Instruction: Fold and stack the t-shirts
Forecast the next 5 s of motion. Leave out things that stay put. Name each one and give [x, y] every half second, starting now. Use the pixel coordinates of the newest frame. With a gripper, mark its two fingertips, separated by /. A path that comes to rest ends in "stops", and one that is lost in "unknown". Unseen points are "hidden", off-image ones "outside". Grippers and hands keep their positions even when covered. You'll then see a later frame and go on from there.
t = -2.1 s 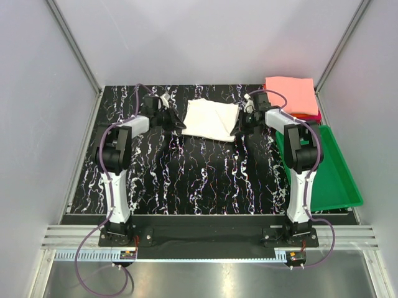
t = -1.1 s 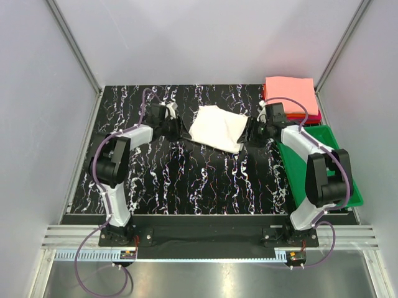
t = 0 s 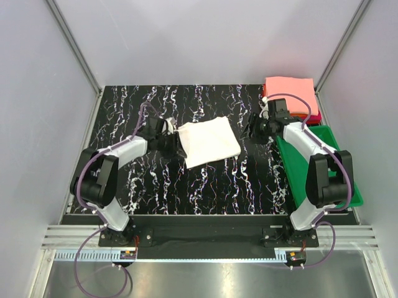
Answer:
robot's left gripper: [181, 157]/[186, 156] [185, 128]/[189, 127] [184, 124]/[188, 123] [175, 115]/[181, 113] [173, 131]/[180, 130] [176, 129]/[181, 128] [180, 127]/[180, 127] [177, 124]/[181, 123] [178, 113]/[183, 112] [195, 151]/[200, 150] [187, 148]/[193, 148]
robot's right gripper: [240, 138]/[248, 141] [235, 142]/[242, 144] [238, 149]/[238, 149] [234, 135]/[242, 137] [228, 123]/[236, 124] [226, 119]/[232, 119] [228, 119]/[228, 119] [229, 117]/[231, 118] [234, 117]/[234, 118] [230, 146]/[230, 146] [231, 145]/[232, 145]

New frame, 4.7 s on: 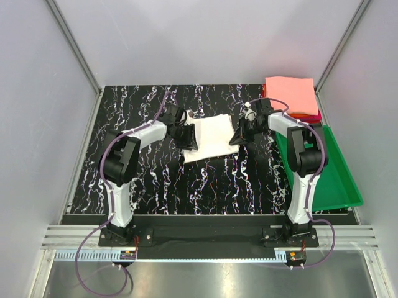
folded white t-shirt: [209, 138] [209, 138] [209, 138] [209, 138] [200, 140] [197, 140] [197, 140] [197, 141] [197, 141] [205, 136] [226, 123]
robot's left gripper: [191, 149]/[197, 148] [186, 149]/[192, 148] [186, 140]/[193, 140] [210, 145]/[215, 144] [201, 144]/[207, 144] [187, 143]/[194, 143] [174, 144]/[181, 146] [169, 149]/[177, 151] [169, 150]/[177, 153] stops
robot's right gripper: [230, 144]/[230, 144] [231, 148]/[231, 148] [233, 148]/[234, 148] [233, 150]/[234, 150] [228, 125]/[238, 129] [224, 128]/[235, 130] [216, 125]/[228, 126] [217, 126]/[224, 126] [220, 127]/[220, 127] [222, 118]/[222, 118] [237, 105]/[237, 105]

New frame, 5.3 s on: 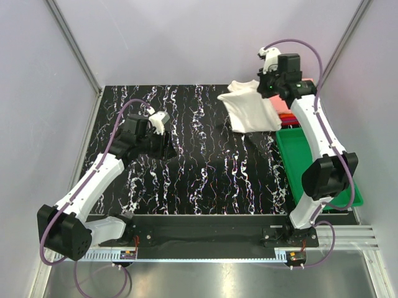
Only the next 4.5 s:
folded white t-shirt: [250, 109] [267, 98] [285, 88] [288, 95] stops
robot's left gripper: [168, 152]/[177, 154] [169, 153]/[177, 155] [169, 153]/[177, 155] [170, 155]/[178, 157] [172, 158]/[180, 159] [173, 158]/[181, 160] [172, 156]/[181, 159] [172, 155]/[181, 158] [171, 154]/[180, 157] [169, 124]/[185, 131]
robot's right gripper: [259, 90]/[259, 90] [283, 82]/[283, 82] [304, 61]/[304, 61] [313, 81]/[313, 81] [314, 71]/[314, 71] [316, 73]/[324, 74] [302, 79]/[303, 79] [318, 106]/[319, 106] [329, 104]/[331, 105] [276, 110]/[293, 121]

